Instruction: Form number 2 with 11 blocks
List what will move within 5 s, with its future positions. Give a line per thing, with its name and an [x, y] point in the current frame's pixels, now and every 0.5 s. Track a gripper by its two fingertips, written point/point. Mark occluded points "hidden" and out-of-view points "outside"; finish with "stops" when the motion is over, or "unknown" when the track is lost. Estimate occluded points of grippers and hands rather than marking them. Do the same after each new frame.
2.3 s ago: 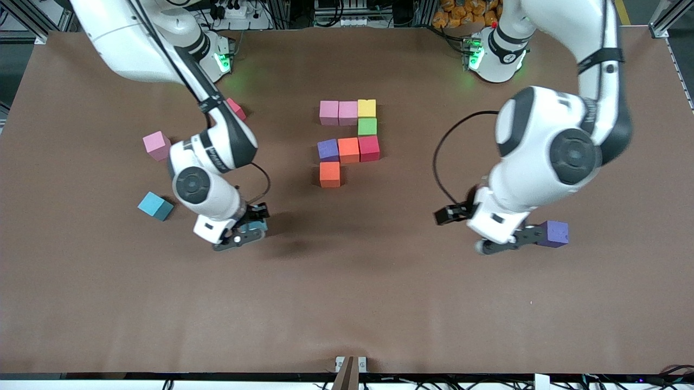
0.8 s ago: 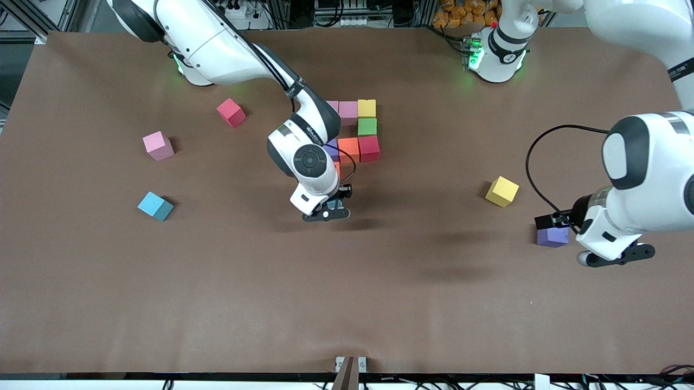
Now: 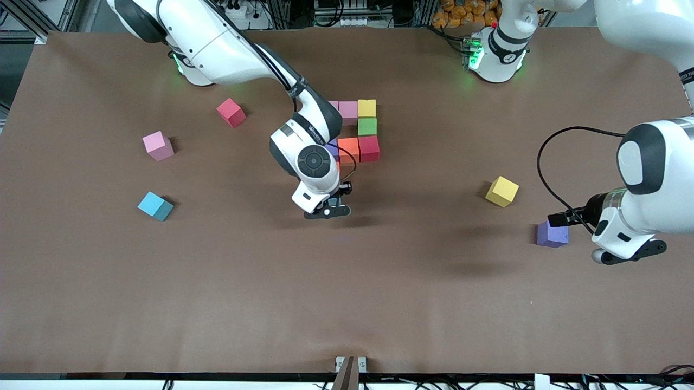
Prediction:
yellow block: [502, 192] [502, 192] [502, 192] [502, 192] [502, 192] [502, 192] [502, 192] [501, 193] [490, 200] [474, 211] [427, 221]
robot's left gripper: [551, 220]/[586, 211] [535, 212]/[565, 198] [515, 205]/[539, 187] [505, 203]/[524, 183] [498, 204]/[515, 182] [499, 202]/[515, 180] [498, 202]/[514, 181] [491, 204]/[505, 183] [488, 206]/[497, 192] [467, 222]/[474, 207] [420, 233]/[423, 216]
robot's right gripper: [321, 197]/[338, 195] [323, 196]/[340, 194] [323, 196]/[340, 194] [323, 196]/[340, 194] [320, 193]/[347, 190] [317, 195]/[345, 192] [304, 200]/[334, 198] [259, 214]/[290, 216] [222, 220]/[253, 225] [182, 222]/[214, 225] [146, 228]/[180, 228]

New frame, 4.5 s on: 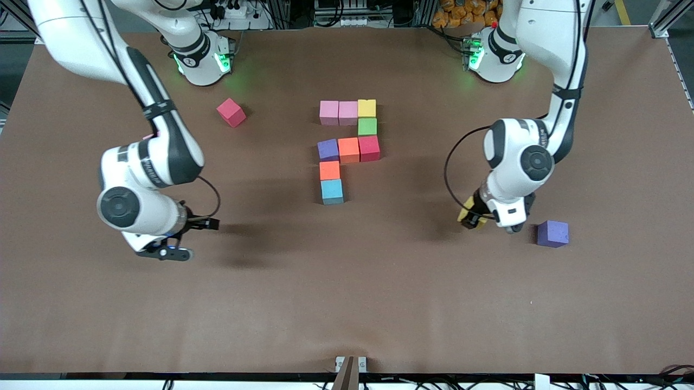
yellow block: [474, 211] [425, 221] [386, 214] [361, 199] [357, 194] stops
robot's left gripper: [465, 222]/[473, 207] [418, 233]/[421, 216] [376, 228]/[378, 211] [354, 208]/[355, 192] [350, 201]/[350, 185] [351, 201]/[351, 185] [351, 200]/[350, 184] [350, 200]/[350, 184] [348, 201]/[348, 185] [349, 206]/[350, 181] [346, 204]/[348, 179]
robot's right gripper: [181, 222]/[212, 226] [145, 228]/[179, 229] [129, 230]/[166, 224] [106, 201]/[149, 192] [77, 157]/[123, 147] [31, 149]/[82, 141] outside/[40, 139] outside/[47, 142] outside/[48, 143] [1, 145]/[50, 143] [12, 149]/[60, 146]

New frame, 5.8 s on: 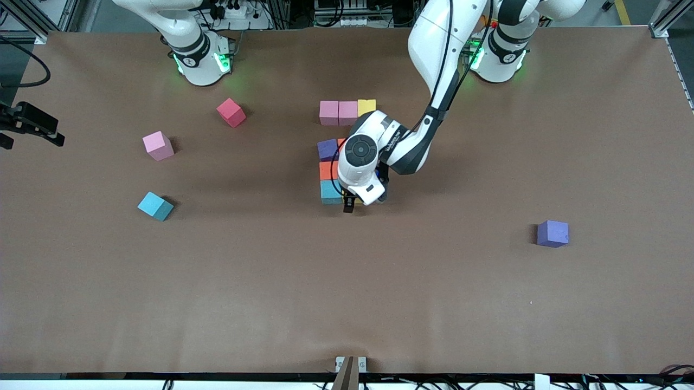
robot's left gripper: [347, 206]/[349, 179] [348, 208]/[350, 181] [348, 208]/[350, 181] [344, 204]/[347, 176] [356, 219]/[359, 189] [401, 246]/[413, 215] [473, 261]/[493, 234] [534, 257]/[563, 239] [557, 247]/[588, 235] [559, 240]/[588, 228] [554, 228]/[585, 221]

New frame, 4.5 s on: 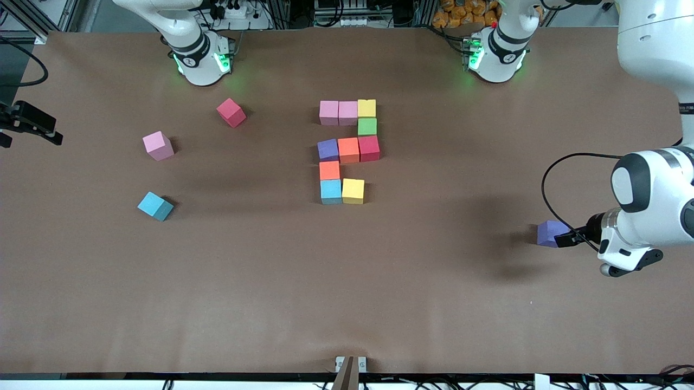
purple block: [553, 234] [553, 234] [553, 234] [553, 234] [553, 234] [553, 234] [552, 234] [544, 237] [536, 240] [523, 243] [489, 240]
robot's left gripper: [558, 240]/[587, 228] [554, 228]/[585, 221] [551, 226]/[580, 220] [552, 227]/[582, 223] [544, 230]/[574, 227] [542, 231]/[572, 228] [542, 232]/[571, 229] [543, 233]/[567, 231] [539, 238]/[557, 237] [514, 241]/[532, 238] [480, 242]/[495, 235]

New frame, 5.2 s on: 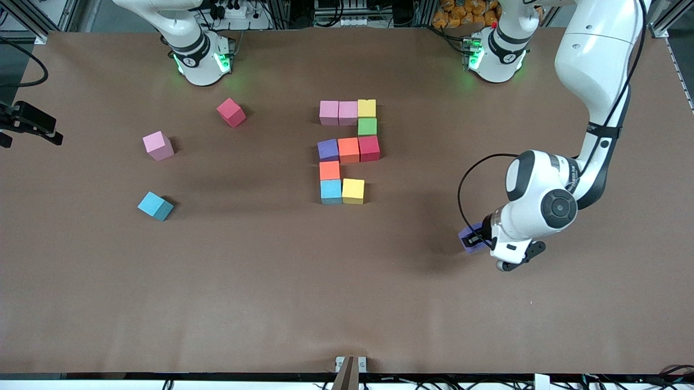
purple block: [475, 238] [455, 228] [441, 222] [420, 211] [393, 199] [380, 193] stops
robot's left gripper: [467, 240]/[482, 232] [447, 235]/[458, 223] [433, 230]/[442, 215] [416, 222]/[421, 205] [388, 207]/[389, 190] [377, 202]/[375, 186] stops

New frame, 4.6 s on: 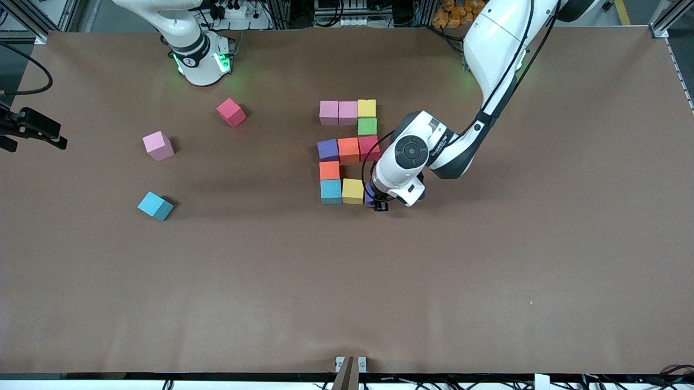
robot's left gripper: [373, 203]/[371, 187] [371, 203]/[369, 186] [372, 202]/[370, 185] [372, 200]/[370, 184] [372, 200]/[369, 184] [371, 203]/[368, 176] [370, 206]/[368, 179] [369, 215]/[366, 187] [373, 231]/[369, 200] [404, 251]/[409, 220] [470, 261]/[484, 233]

